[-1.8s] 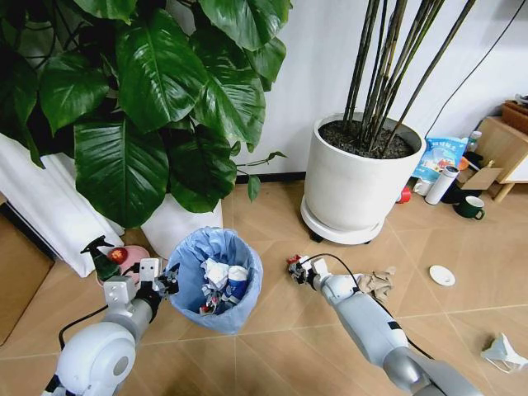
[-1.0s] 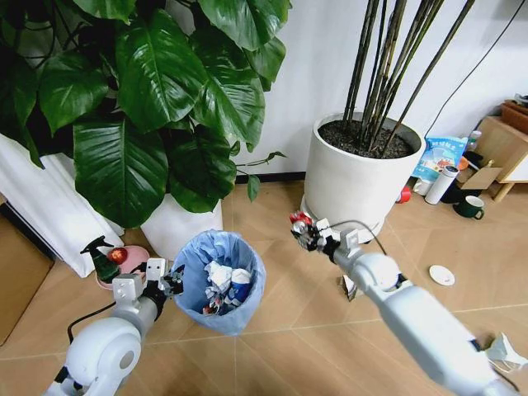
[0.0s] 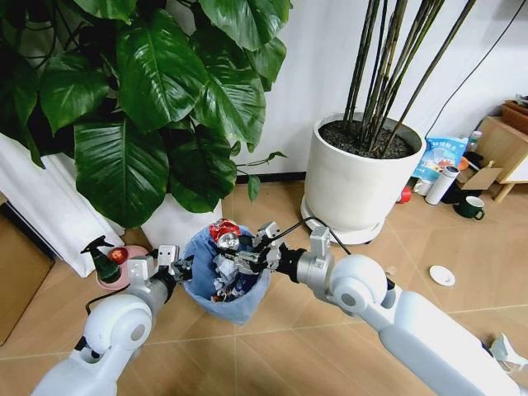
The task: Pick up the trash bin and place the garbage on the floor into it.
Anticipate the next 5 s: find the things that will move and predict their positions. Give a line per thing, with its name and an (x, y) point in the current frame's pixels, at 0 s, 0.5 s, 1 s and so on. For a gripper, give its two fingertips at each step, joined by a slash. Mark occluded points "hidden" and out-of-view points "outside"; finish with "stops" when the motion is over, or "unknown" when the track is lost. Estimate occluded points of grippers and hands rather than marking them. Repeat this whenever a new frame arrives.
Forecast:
trash bin with blue liner: (225, 275) (224, 274) (223, 276) (223, 276) (224, 276) (225, 276) (222, 273) (215, 270) stops
crushed red can: (225, 234) (224, 285) (221, 285) (221, 285) (222, 285) (224, 286) (222, 283) (215, 280) stops
crumpled brown and white paper: (368, 285) (368, 285) (368, 285) (365, 285) (332, 286) (300, 286) (275, 287) (273, 287) (275, 288) stops
white plastic cup lid: (442, 276) (442, 276) (442, 276) (438, 276) (408, 277) (378, 277) (354, 277) stops
pale blue face mask: (504, 353) (504, 353) (504, 353) hidden hidden (422, 356) (392, 357) (387, 357) hidden hidden hidden
robot's left gripper: (192, 258)/(192, 258) (191, 259)/(191, 259) (188, 262)/(188, 262) (188, 262)/(188, 262) (190, 263)/(190, 263) (190, 263)/(190, 263) (189, 262)/(189, 262) (179, 257)/(179, 257) stops
robot's right gripper: (232, 240)/(220, 249) (248, 228)/(225, 248) (319, 214)/(293, 226) (360, 234)/(333, 243) (364, 238)/(337, 247) (365, 242)/(339, 250) (343, 250)/(322, 265) (307, 270)/(289, 284) (282, 269)/(264, 279) (287, 275)/(269, 285) (285, 279)/(273, 286)

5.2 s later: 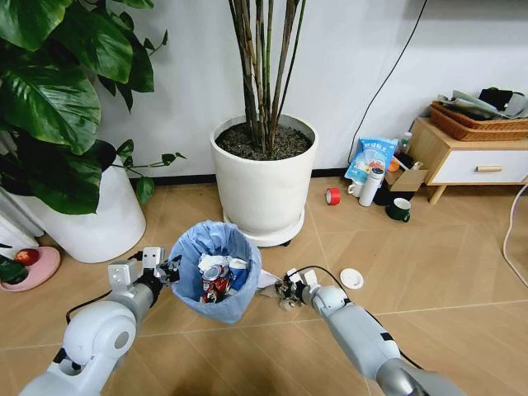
trash bin with blue liner: (215, 271) (216, 271) (218, 272) (221, 274) (232, 270) (248, 268) (249, 265) (245, 263) (239, 262) stops
crushed red can: (215, 281) (216, 280) (217, 282) (220, 283) (231, 279) (246, 275) (246, 272) (243, 271) (236, 273) stops
crumpled brown and white paper: (278, 289) (280, 288) (295, 273) (313, 243) (296, 209) (251, 223) (244, 231) (240, 247) (233, 264) stops
robot's left gripper: (180, 258)/(180, 258) (180, 257)/(180, 257) (182, 257)/(182, 257) (187, 258)/(188, 258) (201, 255)/(201, 255) (218, 247)/(218, 247) (219, 247)/(219, 247) (212, 245)/(213, 245) (206, 246)/(206, 246) (206, 251)/(207, 251) (208, 252)/(208, 252)
robot's right gripper: (283, 281)/(276, 285) (281, 283)/(281, 283) (292, 272)/(291, 272) (320, 230)/(320, 230) (301, 183)/(301, 183) (252, 211)/(252, 211) (256, 211)/(245, 217) (293, 195)/(268, 205) (369, 227)/(343, 230) (383, 262)/(358, 261) (365, 274)/(343, 272)

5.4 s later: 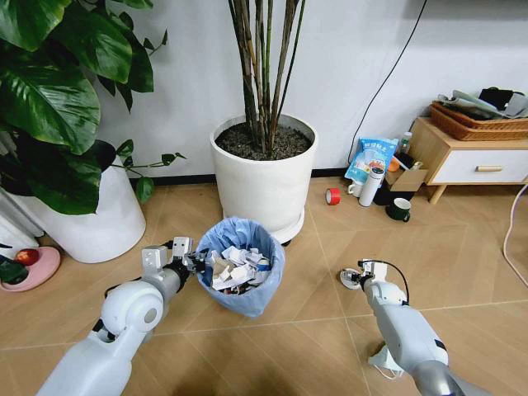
white plastic cup lid: (351, 278) (352, 279) (347, 257) (347, 257) (347, 257) (348, 259) (350, 264) (351, 268) (351, 269) (353, 269) (358, 271)
pale blue face mask: (389, 358) (389, 358) (389, 358) (389, 358) (389, 358) (390, 363) (393, 371) (395, 380) stops
robot's right gripper: (367, 272)/(344, 269) (370, 277)/(347, 273) (363, 278)/(349, 276) (364, 271)/(357, 270) (366, 260)/(346, 259) (369, 262)/(346, 261) (367, 262)/(344, 262) (368, 265)/(345, 265) (367, 270)/(345, 268) (358, 271)/(344, 269) (355, 273)/(350, 272)

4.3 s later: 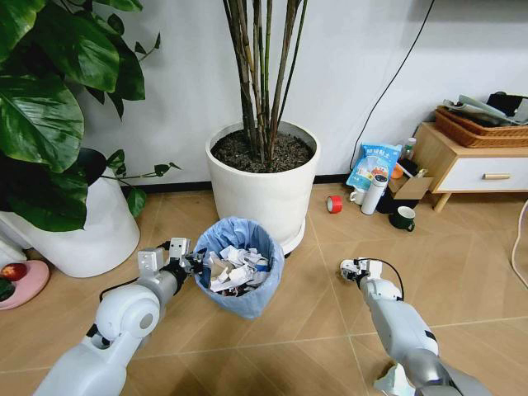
white plastic cup lid: (351, 269) (356, 270) (359, 270) (361, 265) (351, 248) (333, 222) (299, 214) (251, 232) (250, 244) (249, 255) (246, 258)
robot's right gripper: (360, 271)/(343, 269) (355, 271)/(347, 270) (355, 272)/(355, 272) (355, 270)/(355, 270) (360, 248)/(360, 248) (349, 215)/(349, 215) (270, 219)/(270, 219) (241, 240)/(239, 242) (246, 236)/(230, 249) (254, 232)/(230, 253) (302, 210)/(275, 226)

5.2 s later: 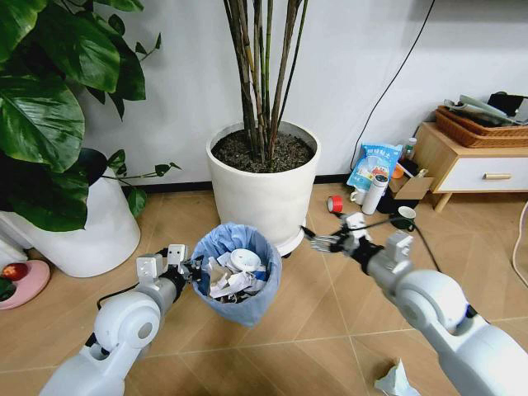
trash bin with blue liner: (237, 273) (235, 271) (240, 273) (243, 274) (243, 273) (243, 272) (243, 271) (243, 270) (243, 271) (245, 276) (249, 280)
crushed red can: (231, 288) (230, 286) (234, 287) (236, 290) (236, 288) (237, 288) (237, 287) (236, 286) (236, 286) (238, 291) (242, 295)
crumpled brown and white paper: (231, 276) (230, 274) (234, 276) (236, 277) (236, 276) (237, 275) (237, 274) (236, 273) (236, 274) (238, 279) (242, 283)
white plastic cup lid: (245, 260) (245, 257) (249, 259) (252, 260) (252, 260) (252, 258) (252, 257) (252, 257) (252, 258) (254, 262) (258, 267)
pale blue face mask: (396, 382) (396, 382) (396, 382) (395, 381) (393, 377) (391, 375) (390, 369) (393, 354) (390, 313) (360, 256) (305, 228)
robot's left gripper: (202, 258)/(202, 258) (201, 257)/(201, 257) (204, 256)/(204, 256) (208, 258)/(209, 258) (208, 257)/(208, 257) (208, 256)/(209, 256) (209, 254)/(209, 254) (208, 253)/(208, 253) (207, 254)/(207, 254) (210, 259)/(211, 259) (217, 263)/(217, 263)
robot's right gripper: (336, 215)/(308, 228) (374, 269)/(346, 278) (407, 333)/(383, 349) (410, 360)/(384, 370) (405, 359)/(380, 368) (396, 361)/(382, 367) (389, 365)/(388, 365) (389, 358)/(389, 358) (391, 297)/(391, 297) (362, 238)/(362, 238) (294, 211)/(294, 211)

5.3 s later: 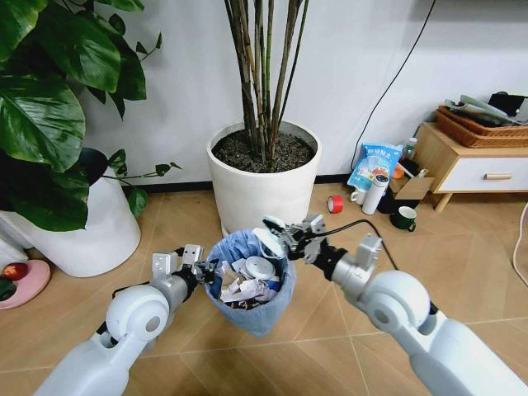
trash bin with blue liner: (250, 281) (249, 278) (249, 274) (246, 272) (245, 269) stops
crushed red can: (243, 295) (242, 292) (241, 288) (239, 285) stops
crumpled brown and white paper: (243, 283) (242, 280) (240, 276) (239, 274) stops
pale blue face mask: (271, 237) (263, 247) (256, 257) (252, 260) stops
robot's left gripper: (217, 262)/(217, 262) (216, 258)/(217, 258) (217, 256)/(217, 256) (212, 254)/(212, 254) stops
robot's right gripper: (268, 221)/(268, 221) (249, 230)/(243, 234) (255, 225)/(235, 240) (308, 215)/(282, 229) (341, 230)/(312, 241) (345, 237)/(315, 247) (346, 239)/(316, 249) (346, 239)/(316, 250) (348, 244)/(318, 253) (352, 245)/(322, 254) (353, 245)/(323, 254)

